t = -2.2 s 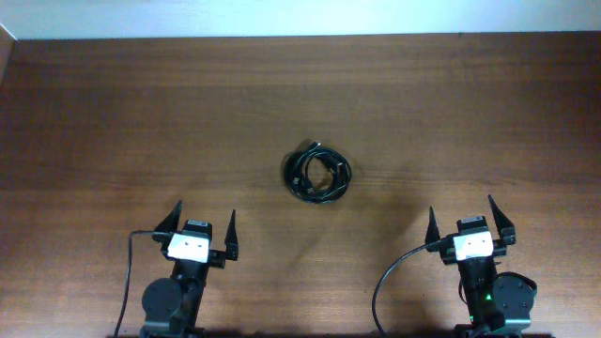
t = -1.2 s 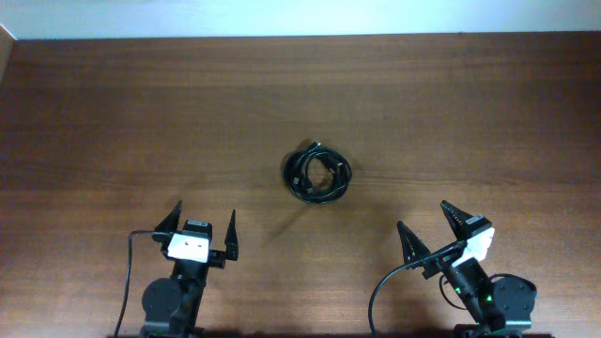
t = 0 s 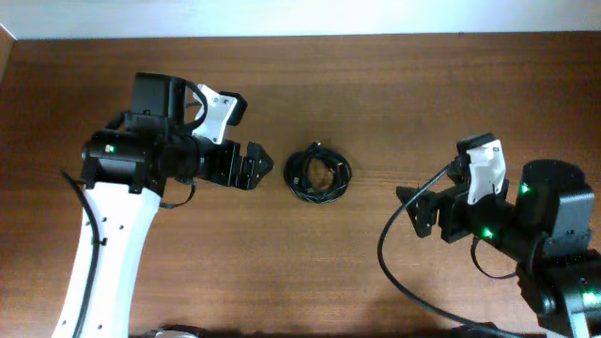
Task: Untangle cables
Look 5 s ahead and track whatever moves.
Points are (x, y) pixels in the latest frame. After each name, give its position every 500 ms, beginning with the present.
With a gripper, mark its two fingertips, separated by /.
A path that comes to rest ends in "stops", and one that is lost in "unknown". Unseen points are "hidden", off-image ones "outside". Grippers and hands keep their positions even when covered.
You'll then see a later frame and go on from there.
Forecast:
long black cable: (317, 173) (317, 173) (317, 173) (305, 164) (286, 150) (266, 136) (263, 124) (237, 128) (205, 136) (202, 139) (215, 139)
short black cable: (318, 175) (318, 175) (318, 175) (307, 170) (287, 162) (268, 155) (271, 146) (278, 142) (285, 139) stops
robot's left gripper: (233, 154)/(274, 165) (256, 143)/(296, 153) (277, 148)/(314, 164) (290, 161)/(305, 167) (281, 112)/(281, 112) (238, 87)/(238, 87) (227, 84)/(227, 84) (210, 80)/(210, 80) (56, 106)/(56, 106) (123, 86)/(123, 86) (134, 85)/(134, 85)
robot's right gripper: (399, 190)/(444, 171) (391, 191)/(438, 173) (395, 193)/(442, 175) (395, 193)/(442, 175) (392, 191)/(439, 174) (294, 192)/(321, 157) (283, 142)/(311, 103) (484, 81)/(484, 81) outside (381, 123)/(381, 123) (284, 159)/(299, 118)

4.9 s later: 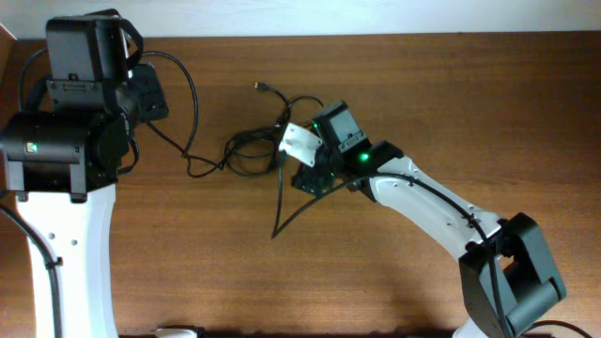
long black cable: (214, 139) (216, 139) (216, 139) (216, 137) (254, 119) (258, 105) (275, 127) (285, 140) stops
short black cable: (288, 138) (288, 138) (289, 139) (291, 143) (347, 96) (331, 103) (331, 171) (332, 212) stops
robot's left gripper: (132, 86)/(132, 86) (146, 87)/(146, 87) (146, 89)/(146, 89) (146, 89)/(146, 89) (146, 89)/(146, 89) (162, 70)/(162, 70) (136, 91)/(136, 91) (175, 71)/(175, 71) (171, 76)/(171, 76) stops
robot's right gripper: (293, 176)/(308, 135) (285, 188)/(288, 156) (260, 168)/(262, 126) (266, 164)/(266, 163) (351, 41)/(352, 41) (375, 33)/(375, 33) (598, 10)/(598, 10) (371, 2)/outside (421, 106)/(484, 74) (327, 248)/(345, 216) (329, 253)/(346, 214)

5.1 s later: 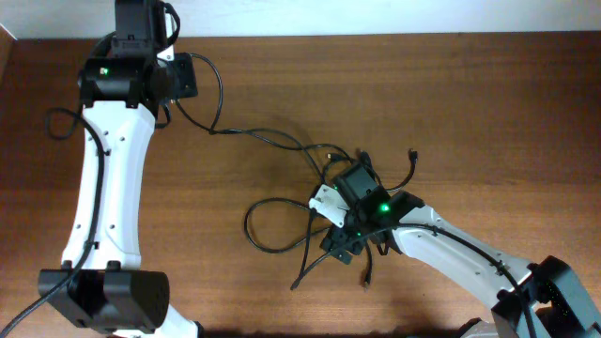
robot's left gripper: (173, 78)/(173, 78) (178, 78)/(178, 78) (178, 79)/(178, 79) (181, 78)/(181, 78) stops
robot's right gripper: (328, 249)/(347, 211) (336, 268)/(322, 225) (340, 247)/(341, 206) (322, 261)/(320, 221) (333, 235)/(339, 200) (321, 255)/(329, 221) (351, 239)/(369, 204) (353, 246)/(353, 206) (359, 248)/(351, 208) (357, 247)/(356, 206) (343, 237)/(344, 199)

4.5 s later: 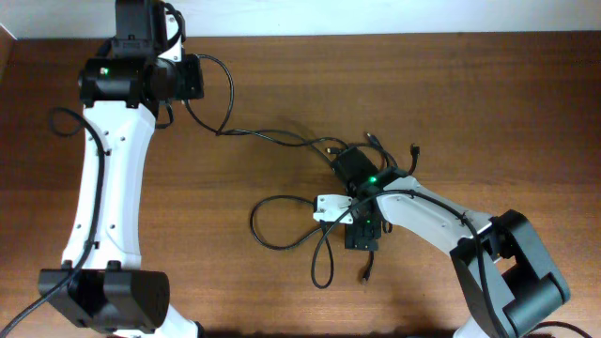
short black cable: (335, 210) (335, 210) (335, 210) (330, 208) (336, 191) (389, 128) (442, 108) (468, 118) (476, 132) (482, 147) (482, 152)
robot's right gripper: (357, 247)/(356, 206) (343, 237)/(344, 199) (340, 238)/(341, 215) (331, 229)/(331, 229) (324, 212)/(324, 212) (407, 72)/(407, 72) (580, 24)/(580, 24) outside (577, 166)/(578, 166) (590, 183)/outside (481, 140)/(512, 124)

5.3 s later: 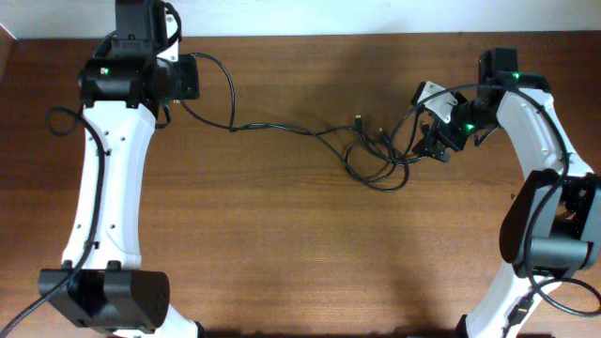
long black cable: (290, 129) (288, 128) (288, 123) (289, 113) (285, 120) (285, 120) (292, 111) (228, 114) (215, 106) stops
short black cable: (482, 152) (482, 152) (477, 150) (465, 138) (465, 144) (465, 145) (461, 121) (552, 181) (570, 171) (557, 143) (564, 133)
robot's left gripper: (177, 78)/(177, 78) (171, 76)/(173, 76) (170, 74)/(173, 74) (171, 77)/(173, 77) (172, 78)/(173, 78) (172, 78)/(173, 78) (172, 78)/(173, 78) (126, 83)/(126, 83) (114, 93)/(114, 93) (131, 88)/(132, 88) (132, 91)/(133, 91)
robot's right gripper: (415, 150)/(430, 116) (420, 176)/(419, 139) (411, 163)/(411, 163) (418, 135)/(418, 135) (416, 145)/(417, 134) (410, 157)/(412, 144) (410, 132)/(411, 132) outside outside (575, 62)/(575, 62) (543, 86)/(583, 93)

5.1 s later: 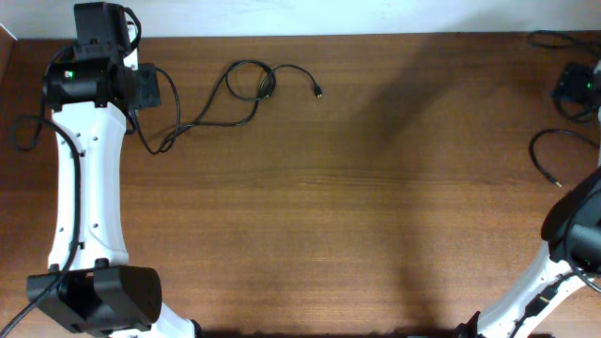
long black cable: (219, 104) (219, 105) (220, 106) (220, 106) (220, 106) (224, 106) (247, 105) (305, 87) (268, 72) (252, 85) (248, 89)
short black cable: (566, 131) (568, 127) (568, 127) (568, 127) (569, 121) (571, 113) stops
robot's left gripper: (133, 91)/(133, 91) (133, 95)/(134, 95) (134, 98)/(134, 98) (134, 98)/(134, 98) (134, 101)/(135, 101) (134, 102)/(135, 102) (162, 96)/(162, 96) (343, 70)/(344, 70) (195, 27)/(196, 27) (169, 36)/(172, 36) (168, 40)/(173, 40)
robot's right gripper: (566, 84)/outside (594, 140)/(596, 173) (594, 168)/(594, 168) (585, 147)/(585, 147) (590, 144)/(590, 144) (581, 104)/(581, 104) (434, 32)/(434, 32) (428, 53)/(428, 53) (316, 97)/(322, 92) (267, 103)/(289, 72) (280, 102)/(299, 69)

